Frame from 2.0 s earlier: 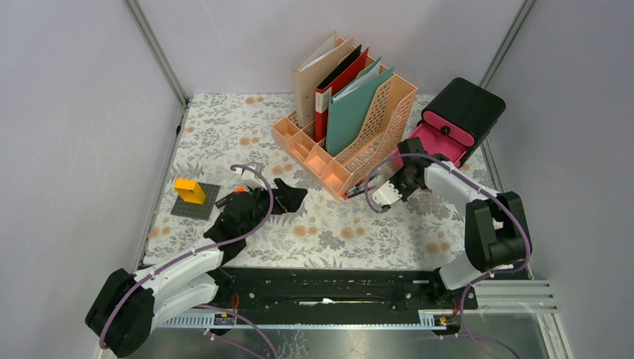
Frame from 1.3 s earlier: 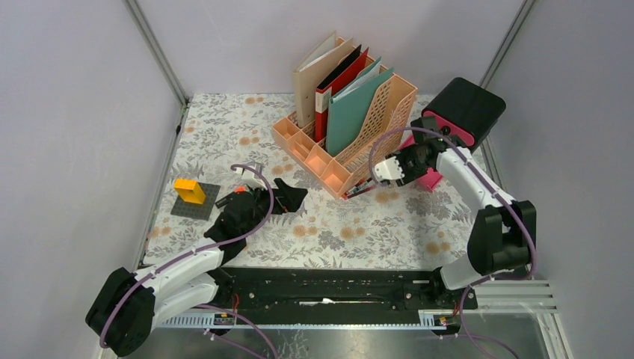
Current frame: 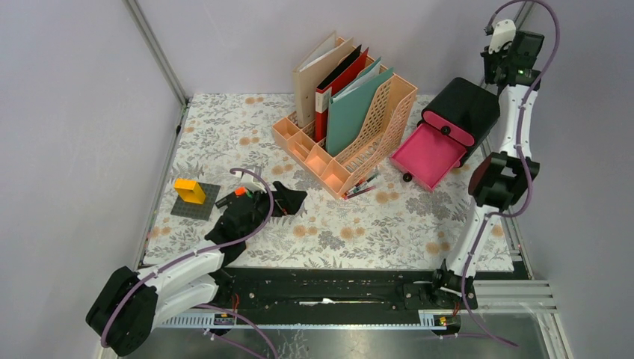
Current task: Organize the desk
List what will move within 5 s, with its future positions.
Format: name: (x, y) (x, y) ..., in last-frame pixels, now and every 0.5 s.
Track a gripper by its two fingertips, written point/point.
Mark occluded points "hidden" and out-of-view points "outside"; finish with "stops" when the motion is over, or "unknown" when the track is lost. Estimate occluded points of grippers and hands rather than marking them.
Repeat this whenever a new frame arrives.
black box with pink drawers: (450, 130) (450, 130) (450, 130) (450, 130) (450, 130) (449, 131) (446, 135) (439, 144) stops
robot's left gripper: (286, 192)/(305, 191) (288, 196)/(308, 194) (289, 195)/(309, 194) (289, 194)/(308, 193) (289, 194)/(308, 193) (289, 196)/(309, 195) (289, 196)/(309, 195) (292, 194)/(311, 194) (310, 200)/(328, 203) (301, 199)/(322, 204) (291, 192)/(313, 196)
robot's right gripper: (487, 71)/(488, 70) (487, 85)/(487, 85) (481, 85)/(481, 85) (470, 91)/(470, 91) (470, 84)/(481, 84) (467, 82)/(477, 83) (465, 89)/(474, 88) (458, 103)/(467, 101) (454, 106)/(472, 102) (420, 128)/(435, 109) (367, 188)/(368, 181)

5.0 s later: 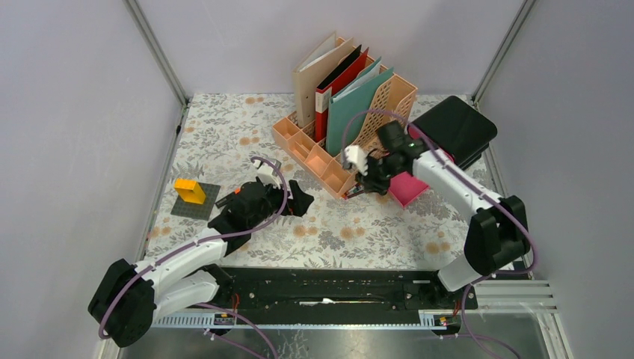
robot's right gripper: (366, 192)/(366, 185) (375, 208)/(375, 196) (388, 192)/(388, 181) (391, 187)/(395, 169) (391, 195)/(396, 184) (396, 190)/(397, 190) (415, 175)/(415, 175) (400, 172)/(414, 157) (383, 205)/(380, 185) (375, 192)/(371, 182) (374, 185)/(372, 179)

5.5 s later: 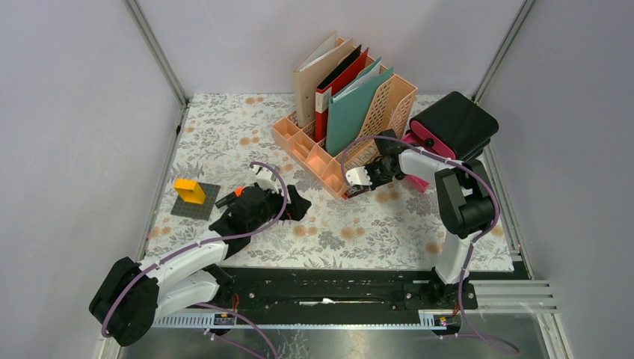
dark green pen: (364, 182) hidden hidden (358, 188) (382, 170) (401, 159) (408, 160) stops
robot's left gripper: (288, 198)/(310, 202) (287, 198)/(310, 201) (287, 198)/(310, 201) (288, 198)/(310, 201) (294, 196)/(314, 201) (304, 199)/(322, 206) (327, 198)/(347, 213) (348, 198)/(366, 216) (358, 202)/(366, 213) (360, 201)/(365, 206) (358, 200)/(363, 206)
robot's right gripper: (372, 182)/(371, 178) (369, 191)/(367, 188) (362, 194)/(361, 193) (355, 196)/(354, 194) (365, 180)/(365, 177) (409, 156)/(410, 155) (402, 164)/(416, 150) (408, 160)/(425, 148) (409, 167)/(424, 156) (407, 168)/(421, 157) (406, 169)/(419, 158)

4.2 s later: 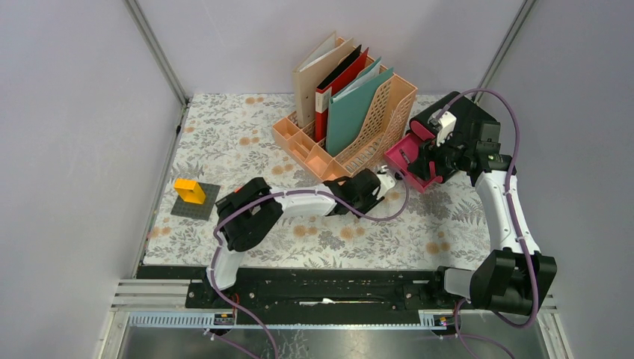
dark red pen: hidden hidden hidden (359, 205) (351, 186) (356, 181) (359, 180) (362, 175) (376, 164) (403, 155) (413, 156)
robot's left gripper: (360, 201)/(366, 208) (357, 199)/(366, 210) (360, 204)/(361, 204) (352, 214)/(352, 214) (342, 193)/(342, 194) (352, 191)/(352, 191) (358, 192)/(358, 192) (353, 192)/(361, 195) (316, 175)/(336, 184) (311, 185)/(331, 194) (312, 188)/(332, 198)
robot's right gripper: (408, 168)/(422, 157) (406, 168)/(420, 157) (405, 170)/(418, 159) (398, 173)/(407, 162) (379, 178)/(381, 174) (364, 171)/(365, 170) (354, 178)/(355, 178) (354, 179)/(354, 179) (374, 164)/(375, 163) (409, 152)/(411, 151) (420, 160)/(421, 158)

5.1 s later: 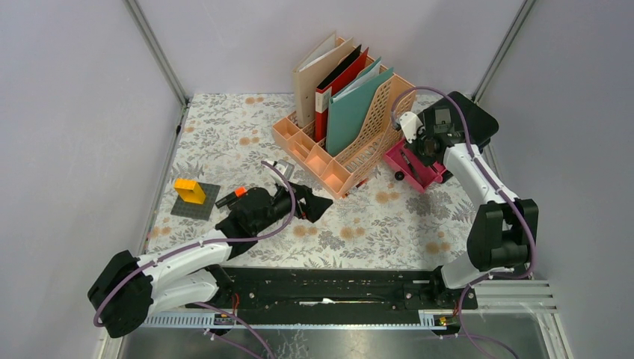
robot's left gripper: (313, 189)/(332, 200) (316, 193)/(335, 205) (321, 198)/(339, 210) (345, 197)/(365, 214) (350, 195)/(361, 205) (348, 189)/(359, 200) (345, 187)/(350, 192) (349, 194)/(349, 194) (343, 207)/(343, 207) (346, 196)/(346, 196) (356, 192)/(356, 192)
robot's right gripper: (422, 159)/(424, 158) (426, 161)/(429, 158) (416, 161)/(423, 155) (415, 155)/(428, 146) (414, 160)/(426, 153) (413, 161)/(425, 153) (413, 161)/(424, 153) (412, 161)/(423, 153) (402, 166)/(409, 159) (376, 173)/(379, 167) (361, 174)/(364, 172)

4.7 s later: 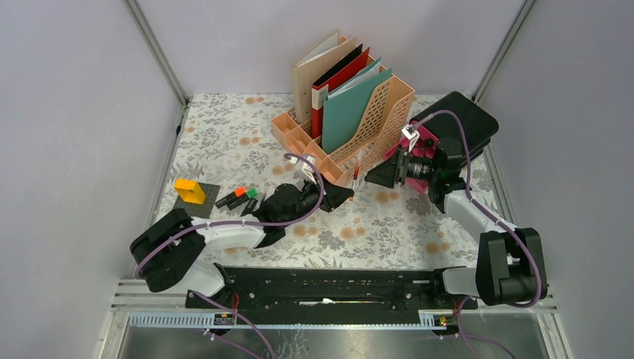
red and clear pen: (356, 177) (361, 178) (364, 177) (373, 166) (393, 162) (413, 159) (415, 163) hidden hidden hidden hidden
robot's left gripper: (352, 190)/(352, 190) (359, 194)/(359, 194) (357, 194)/(364, 196) (323, 182)/(343, 188) (295, 184)/(319, 189) (289, 188)/(314, 192) (285, 188)/(310, 191) (270, 194)/(296, 194) (255, 203)/(278, 199) (255, 207)/(271, 204) (257, 208)/(269, 205)
robot's right gripper: (365, 177)/(367, 173) (357, 176)/(359, 174) (356, 178)/(356, 178) (369, 163)/(369, 163) (412, 151)/(412, 151) (421, 157)/(423, 156) (420, 156)/(425, 152) (389, 164)/(395, 155) (384, 174)/(389, 165) stops

